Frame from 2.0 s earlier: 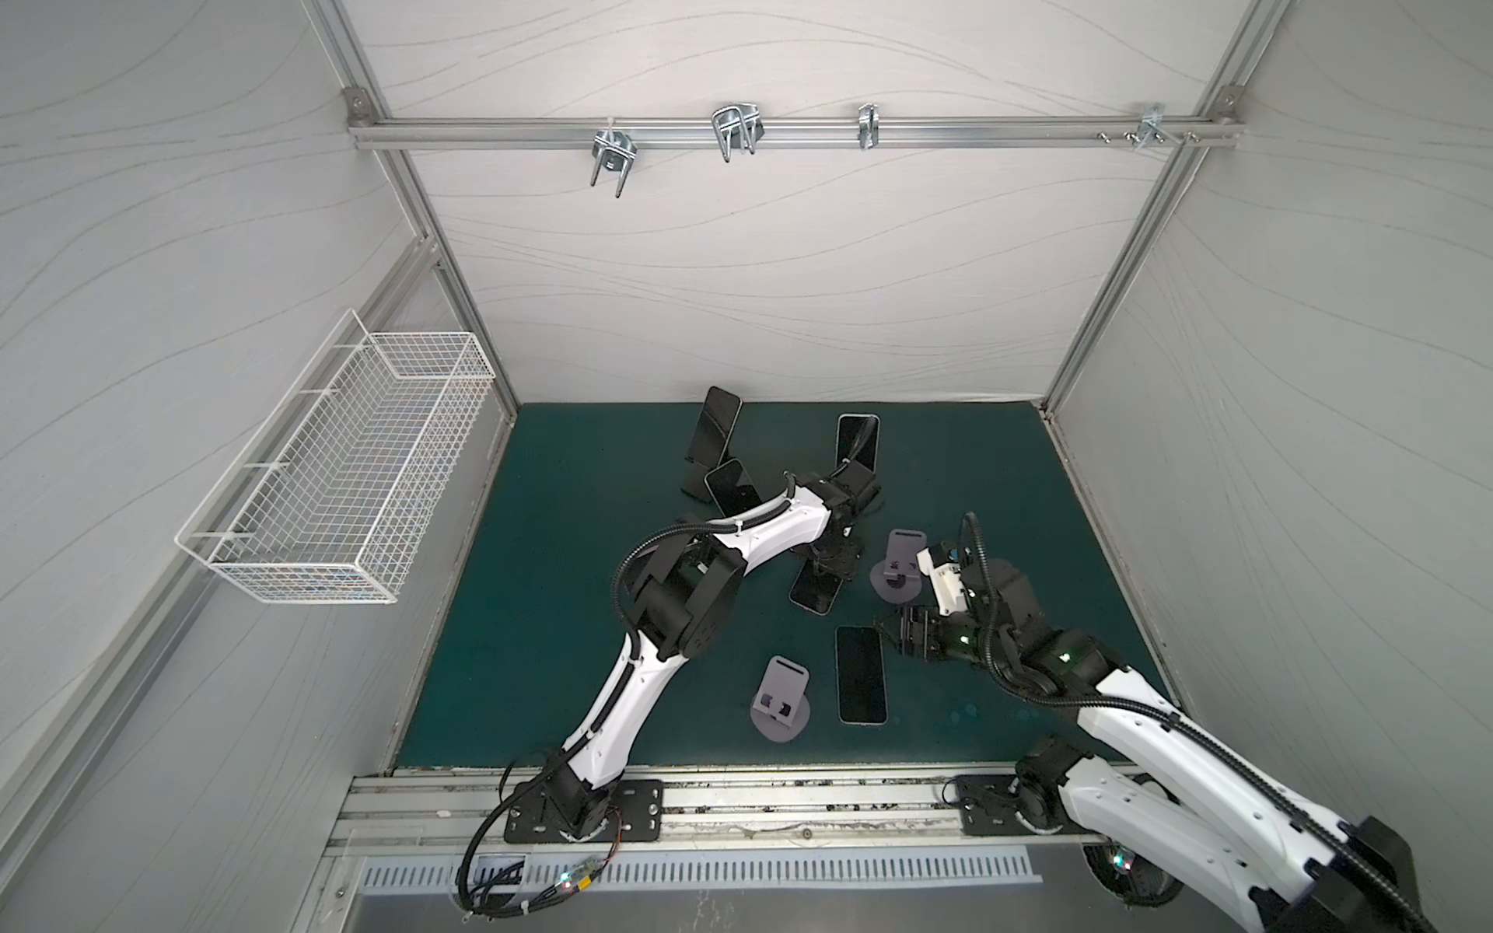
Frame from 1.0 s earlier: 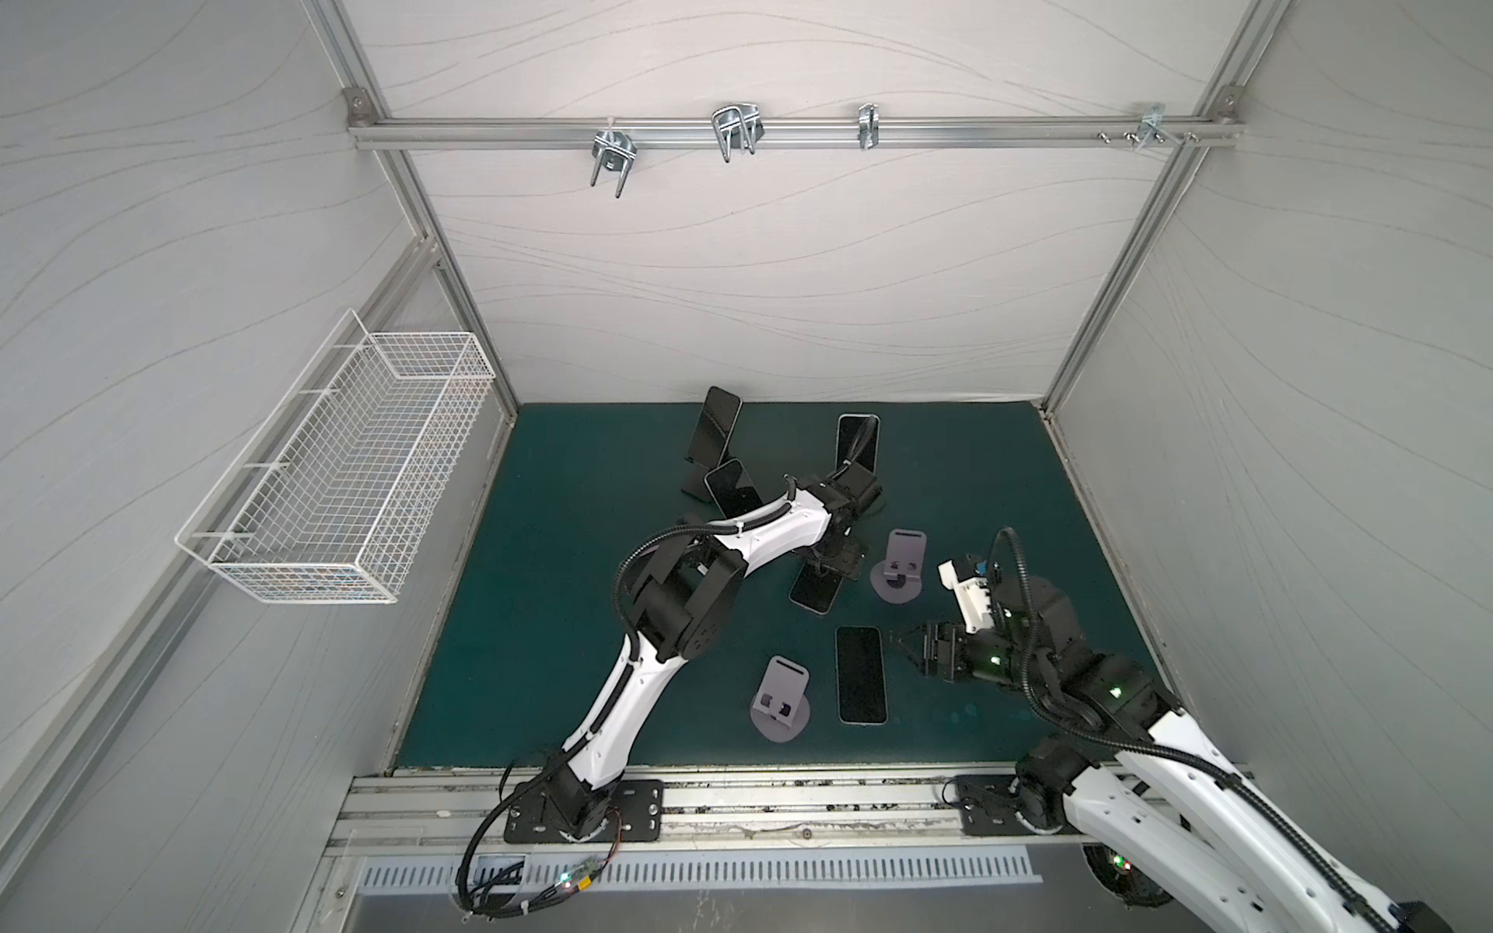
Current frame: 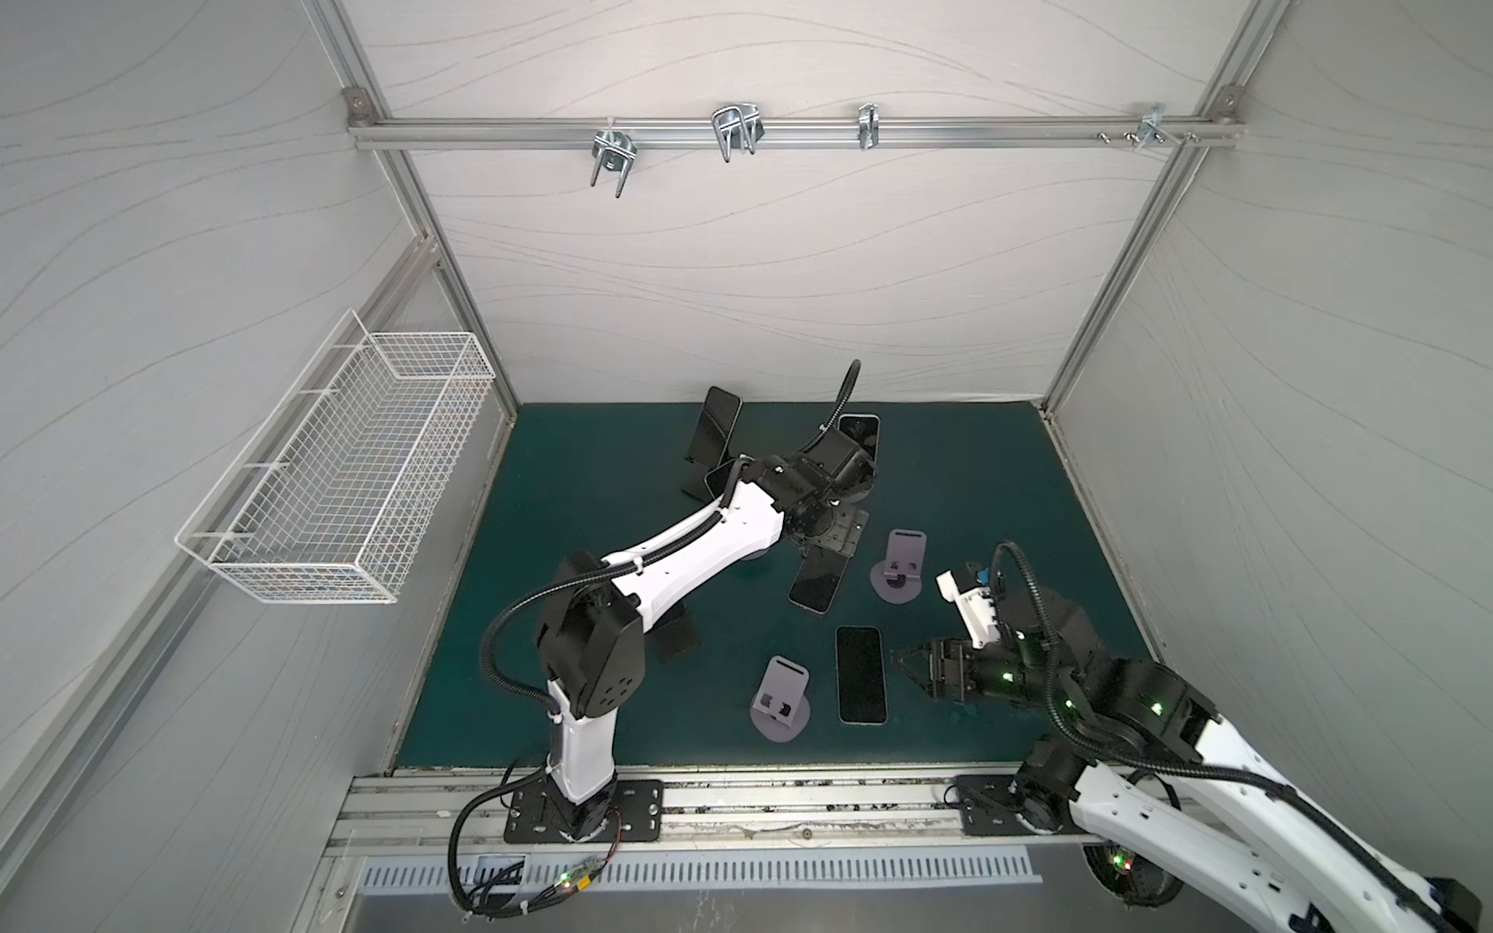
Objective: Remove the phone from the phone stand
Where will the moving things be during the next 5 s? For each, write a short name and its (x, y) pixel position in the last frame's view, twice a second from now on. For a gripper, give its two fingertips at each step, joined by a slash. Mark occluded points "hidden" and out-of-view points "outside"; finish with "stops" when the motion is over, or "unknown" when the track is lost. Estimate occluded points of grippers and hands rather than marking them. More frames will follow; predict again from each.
left gripper: (812, 543)/(854, 555) (772, 569)/(810, 581) (719, 616)/(756, 625) (678, 672)/(713, 676) (658, 700)/(695, 701) (644, 715)/(677, 715) stops
right gripper: (898, 676)/(900, 651) (849, 700)/(844, 672) (817, 725)/(805, 697) (791, 733)/(776, 705) (747, 710)/(736, 682) (712, 703)/(708, 672) (704, 703)/(701, 671) (694, 699)/(691, 667) (710, 697)/(708, 665) (725, 694)/(725, 663) (751, 685)/(755, 660)

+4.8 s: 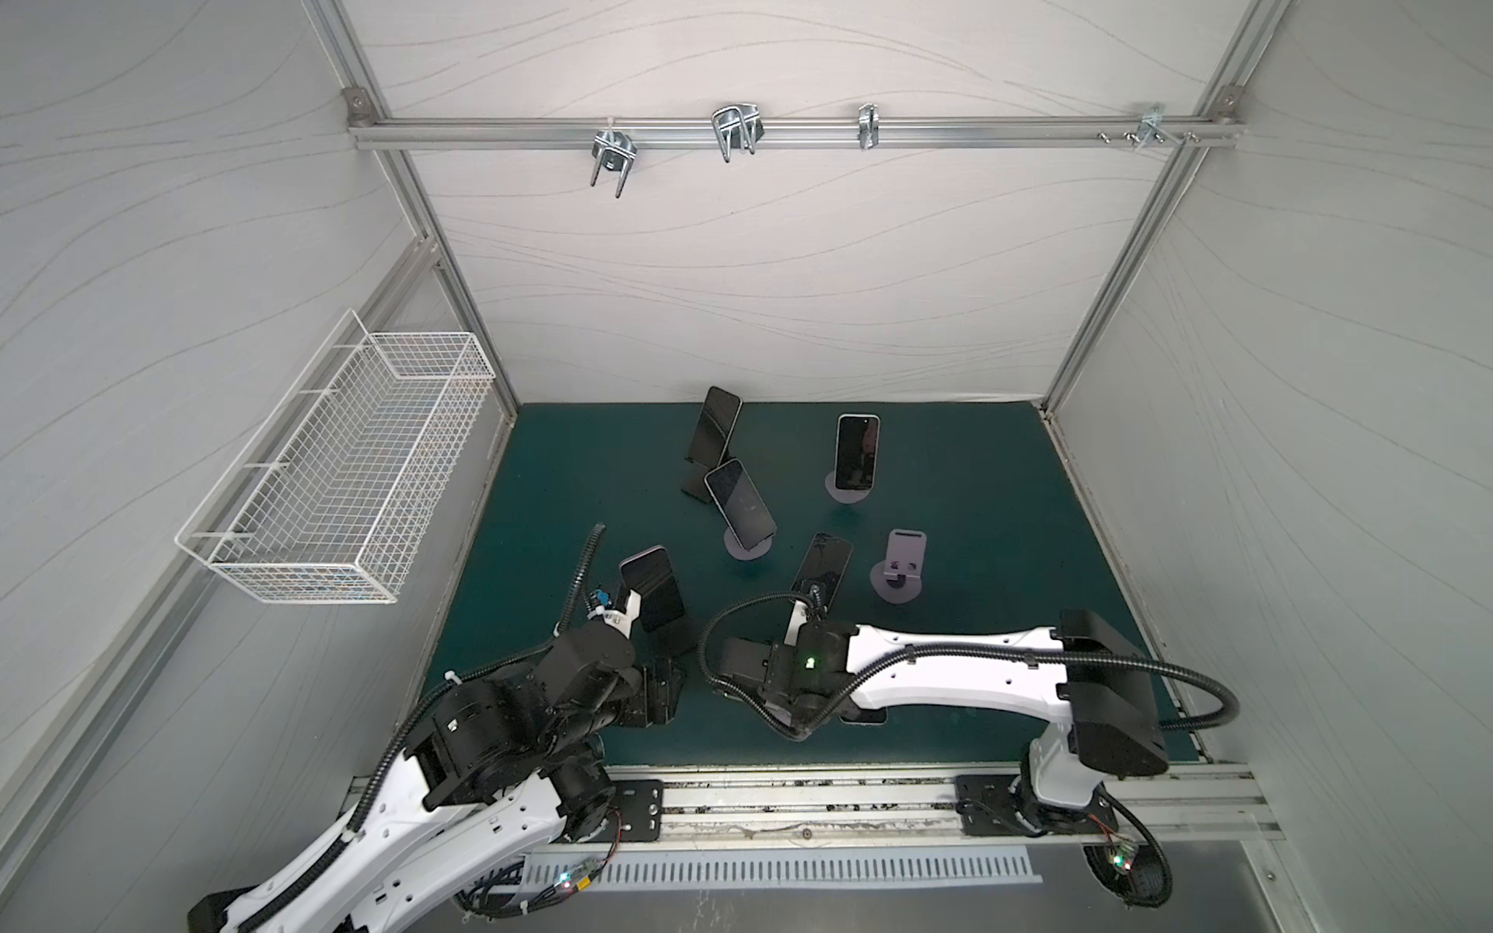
grey-purple phone stand: hidden (795, 679) (851, 670) (921, 659) (976, 640) (977, 578) (963, 541) (958, 520) (954, 506) stops
left gripper: (635, 721)/(669, 721) (640, 719)/(675, 719) (685, 703)/(719, 706) (738, 684)/(772, 691) (788, 666)/(822, 675) (805, 658)/(837, 669) (807, 653)/(842, 665) (804, 649)/(839, 659) (800, 644)/(835, 654) (792, 638)/(827, 647) (775, 630)/(809, 640)
right gripper: (735, 693)/(735, 662) (776, 673)/(785, 657) (847, 664)/(850, 648) (926, 657)/(918, 638) (990, 640)/(973, 619) (994, 578)/(975, 557) (980, 536)/(961, 518) (976, 514)/(956, 495) (972, 501)/(948, 480) stops

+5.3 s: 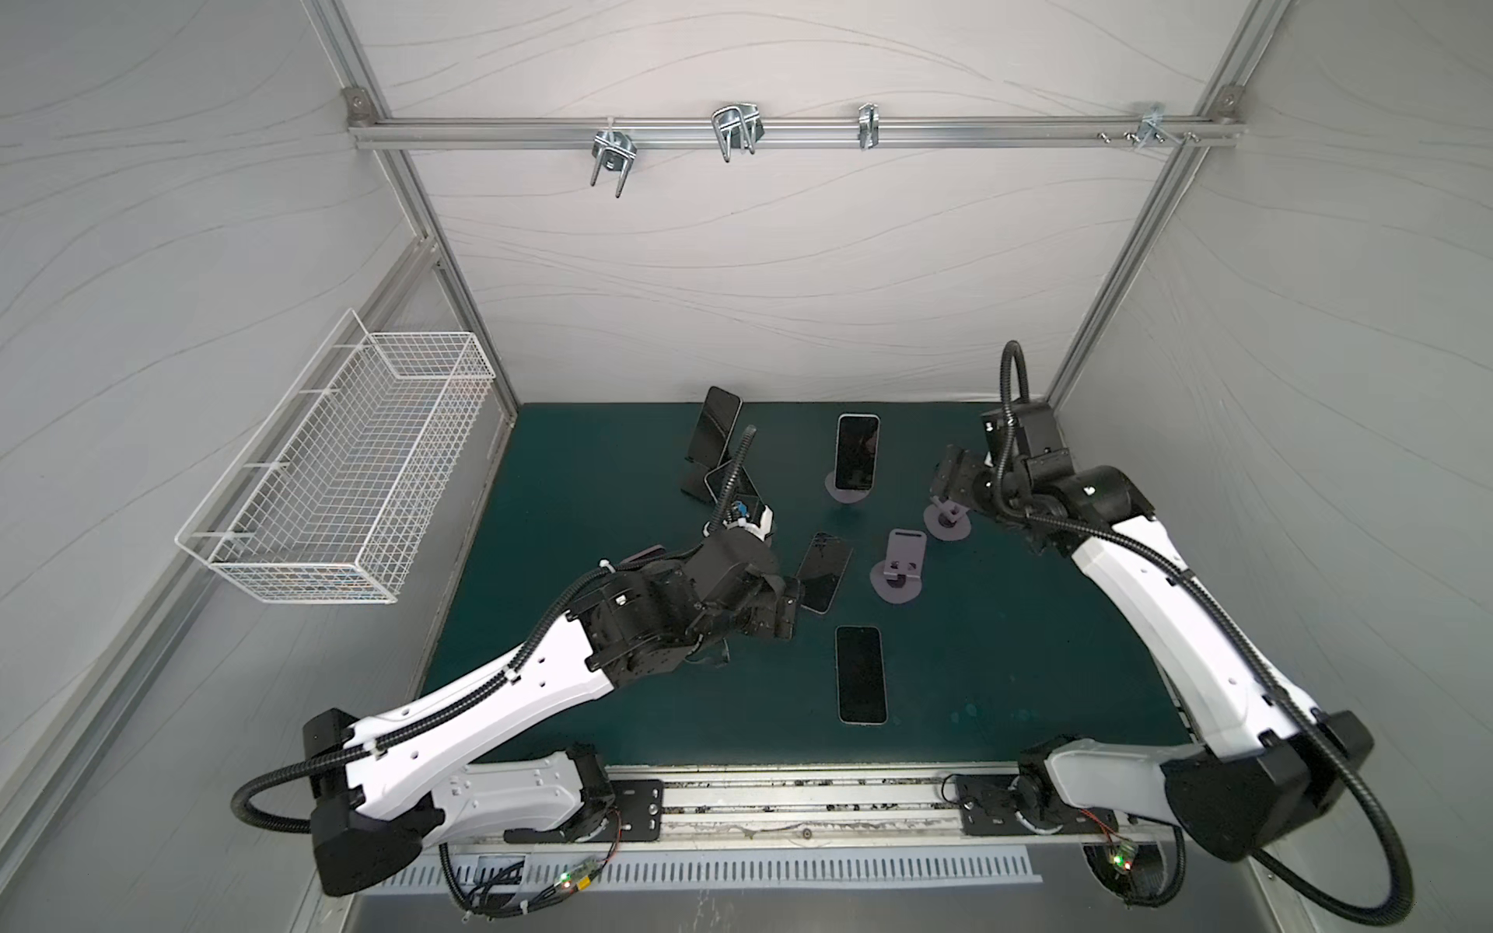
left gripper: (758, 627)/(791, 637) (715, 629)/(744, 633) (694, 638)/(719, 643) (690, 648)/(716, 652) (692, 653)/(717, 658) (688, 654)/(713, 660) (685, 655)/(708, 662) (672, 660)/(698, 667) (658, 669)/(681, 679) (644, 679)/(667, 688) (634, 687)/(655, 696)
right gripper: (959, 499)/(936, 485) (848, 559)/(842, 534) (803, 590)/(801, 559) (794, 604)/(790, 573) (788, 620)/(780, 592) (770, 636)/(759, 607) (752, 652)/(737, 622) (714, 651)/(698, 620) (676, 644)/(660, 613) (658, 641)/(639, 611) (653, 639)/(632, 606)

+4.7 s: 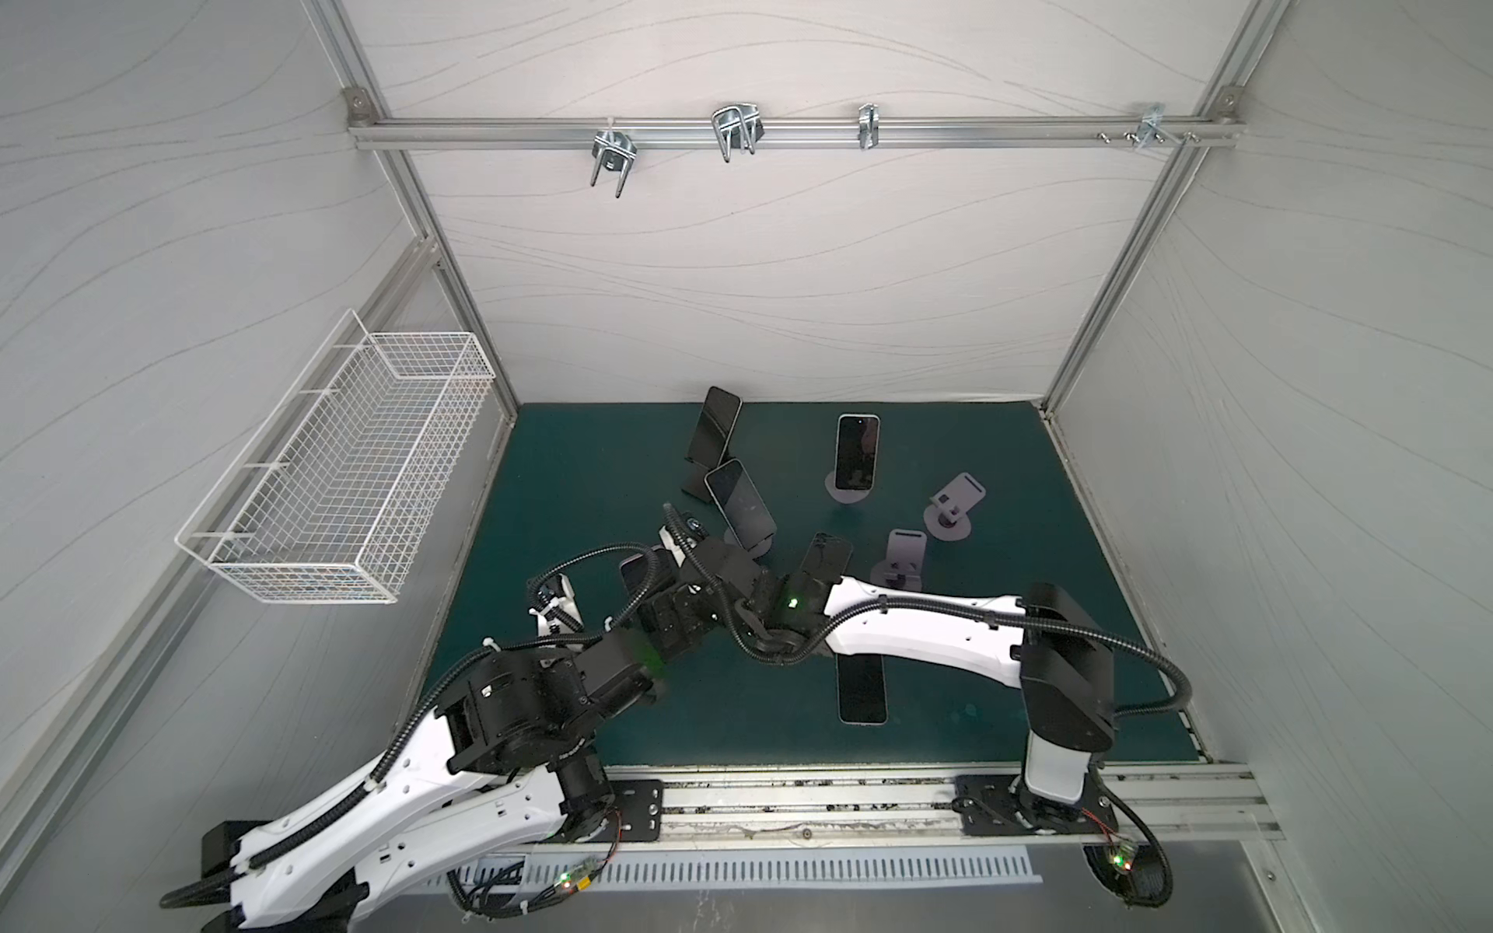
right gripper: (653, 641)/(635, 609) (653, 637)/(630, 604) (657, 631)/(630, 599) (661, 624)/(630, 594) (664, 613)/(630, 591) (666, 605)/(631, 592) (668, 597)/(633, 594) (670, 590)/(635, 597) (677, 590)/(642, 599) (684, 590)/(648, 599) (699, 590)/(661, 599)

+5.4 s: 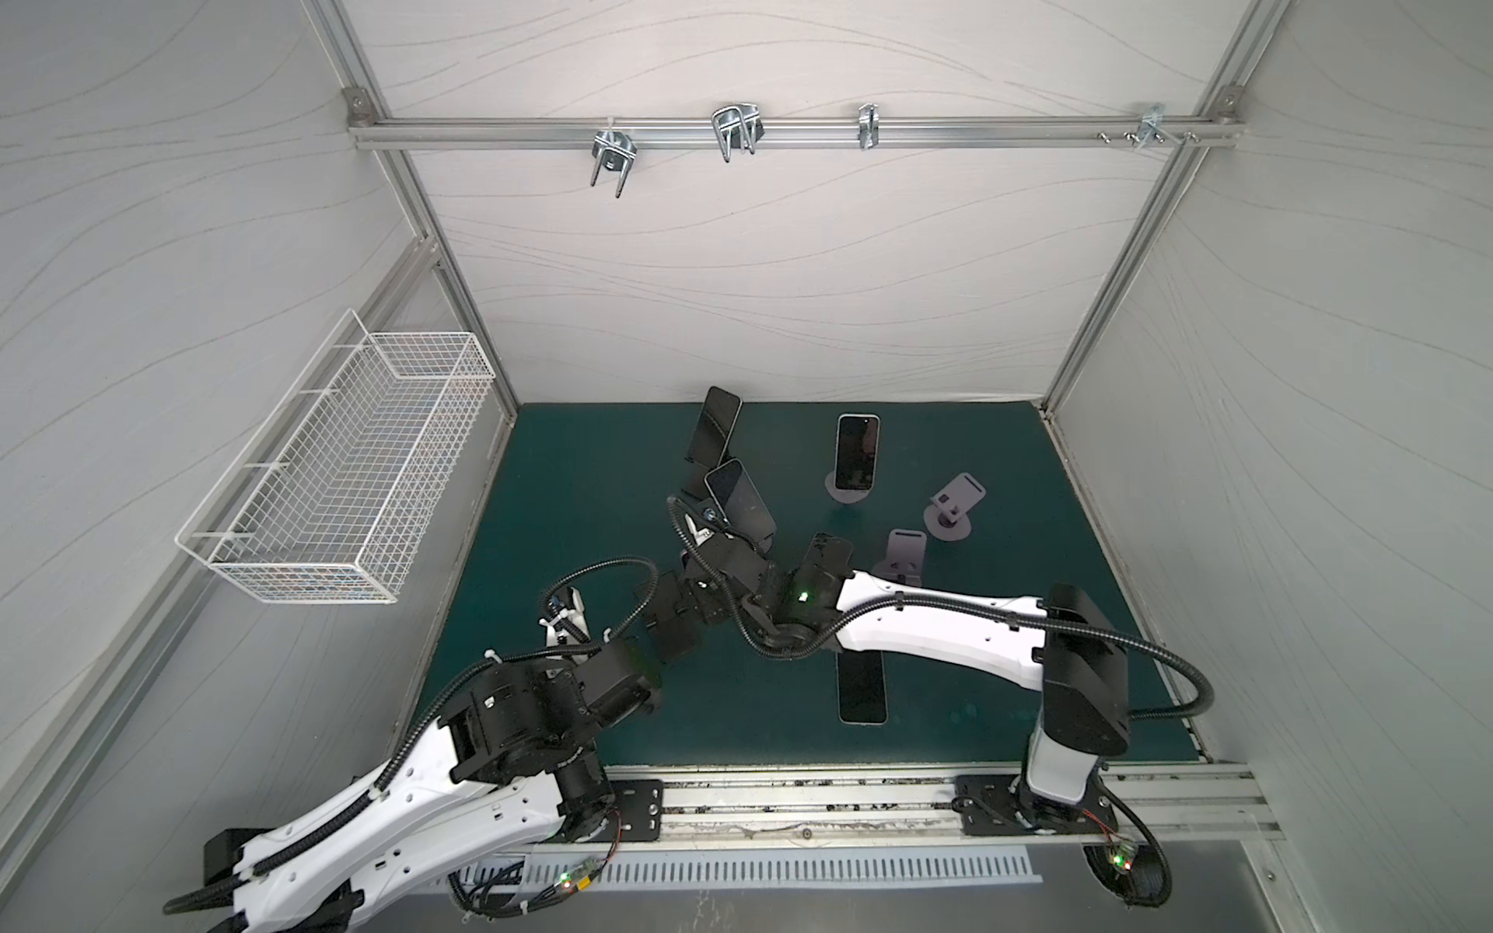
black smartphone: (712, 585) (773, 579) (825, 570) (863, 567) (881, 582) (890, 604) (898, 618) (913, 633) (924, 647) (934, 659) (943, 673)
left gripper: (637, 690)/(658, 702) (674, 669)/(693, 682) (718, 652)/(737, 666) (758, 642)/(777, 656) (782, 637)/(800, 651) (786, 638)/(805, 652) (788, 644)/(807, 658) (795, 650)/(814, 664) (794, 660)/(818, 668) (792, 670)/(821, 672) (787, 682)/(820, 684)
right gripper: (728, 590)/(691, 599) (791, 586)/(754, 591) (843, 577)/(804, 579) (882, 574)/(842, 574) (900, 589)/(859, 589) (911, 611)/(869, 611) (919, 625)/(875, 625) (935, 640)/(890, 640) (945, 652)/(901, 652) (955, 664)/(910, 663) (965, 676)/(918, 675)

